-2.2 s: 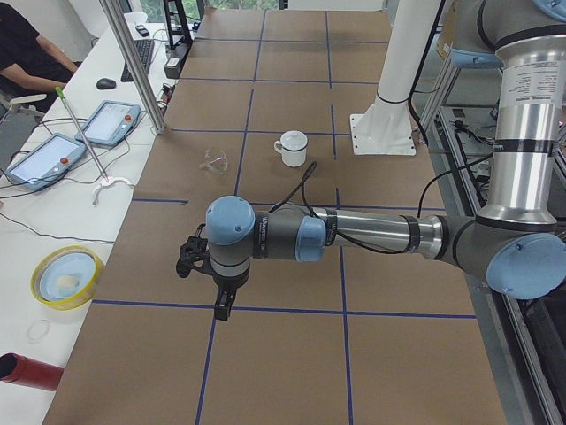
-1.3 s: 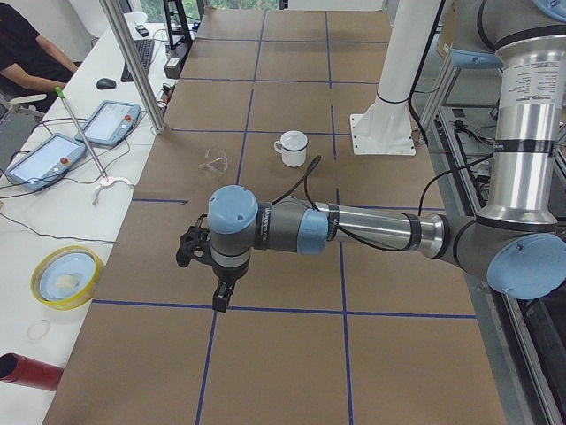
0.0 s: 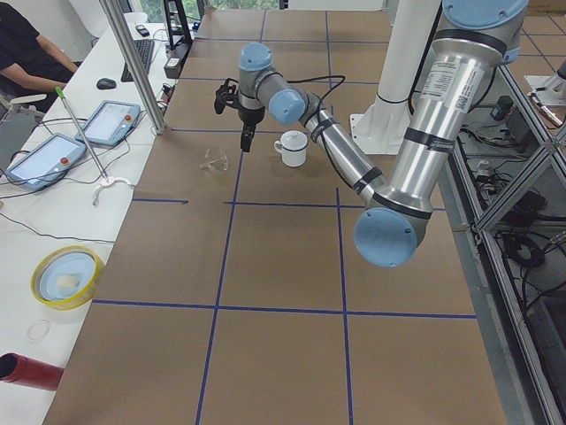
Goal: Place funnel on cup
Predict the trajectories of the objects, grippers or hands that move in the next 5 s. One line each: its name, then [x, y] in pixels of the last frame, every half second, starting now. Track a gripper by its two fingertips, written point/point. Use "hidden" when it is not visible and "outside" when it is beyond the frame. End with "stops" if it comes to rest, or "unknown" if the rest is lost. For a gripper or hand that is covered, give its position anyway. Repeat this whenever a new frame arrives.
white round lid: [294, 139] [294, 139] [294, 139] [294, 139] [294, 139] [292, 136] [290, 132] [286, 137] [278, 165] [278, 174] [278, 181]
robot's left gripper: [245, 153]/[252, 132] [269, 139]/[273, 121] [287, 138]/[289, 121] [292, 141]/[293, 126] [291, 142]/[292, 130] [291, 140]/[292, 131] [293, 135]/[293, 129] [280, 128]/[281, 122] [275, 166]/[277, 160] [273, 188]/[275, 182] [275, 185]/[276, 179]

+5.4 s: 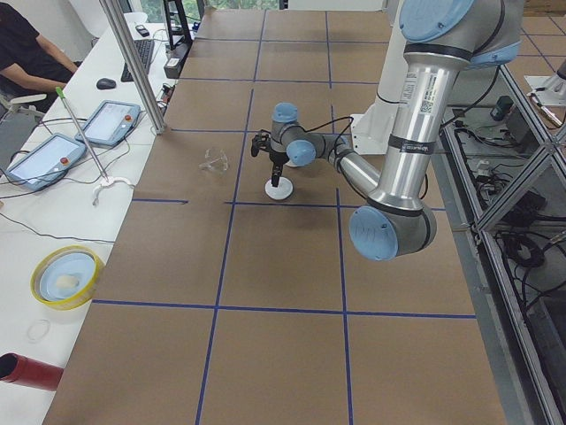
clear funnel: [215, 161] [215, 161] [215, 161] [215, 161] [215, 161] [219, 148] [225, 132] [231, 116] [266, 119] [299, 123] [296, 131]
robot's left gripper: [276, 186]/[279, 175] [260, 168]/[261, 150] [236, 148]/[227, 129] [224, 161]/[212, 144] [216, 162]/[205, 145] [205, 152]/[203, 149] [203, 126]/[202, 124] [226, 106]/[224, 104] [269, 110]/[268, 108] [294, 117]/[293, 116] [296, 125]/[295, 124]

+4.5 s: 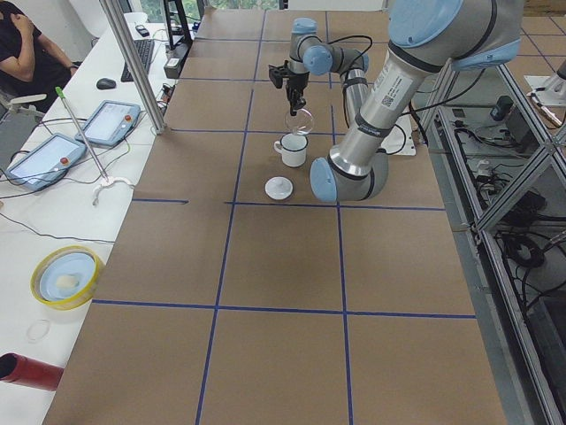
clear funnel: [299, 122] [297, 131] [294, 139] stops
robot's left gripper: [293, 116]/[292, 115] [296, 125]/[295, 124] [296, 129]/[293, 123] [280, 128]/[278, 115] [244, 146]/[249, 132] [226, 202]/[233, 182] [231, 274]/[238, 247] [223, 288]/[232, 259] [226, 302]/[232, 272] [233, 316]/[236, 283] [232, 313]/[236, 280]

